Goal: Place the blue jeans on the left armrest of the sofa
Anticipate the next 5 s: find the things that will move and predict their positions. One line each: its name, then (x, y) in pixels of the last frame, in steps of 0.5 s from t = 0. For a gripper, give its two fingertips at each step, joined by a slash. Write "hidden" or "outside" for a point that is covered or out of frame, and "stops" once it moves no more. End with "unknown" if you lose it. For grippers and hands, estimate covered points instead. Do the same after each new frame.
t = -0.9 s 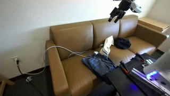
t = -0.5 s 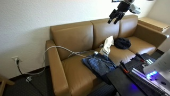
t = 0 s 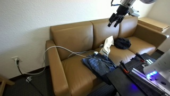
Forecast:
blue jeans: (100, 67) (100, 67) (100, 67) (100, 67) (100, 67) (100, 67) (100, 67) (100, 67) (100, 67) (98, 66) (95, 65)
gripper: (114, 27)/(109, 27) (111, 44)/(106, 46) (105, 46)/(100, 48) (102, 52)/(97, 55) (97, 60)/(91, 63) (93, 60)/(87, 64) (94, 61)/(89, 64) (94, 62)/(89, 65) (93, 63)/(91, 64) (82, 55)/(82, 55) (75, 51)/(74, 51)

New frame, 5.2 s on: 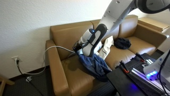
blue jeans: (94, 65) (91, 64) (89, 64) (87, 64) (82, 64) (79, 63) (71, 60) (57, 55) (44, 52) (50, 60) (59, 63)
gripper: (75, 51)/(75, 51) (68, 49)/(68, 49) (62, 47)/(62, 47) (62, 50)/(62, 50) (52, 51)/(51, 51) (48, 49)/(47, 49) (47, 47)/(46, 47) (24, 28)/(22, 28) (12, 11)/(10, 11) (25, 28)/(23, 27) (43, 21)/(42, 21)

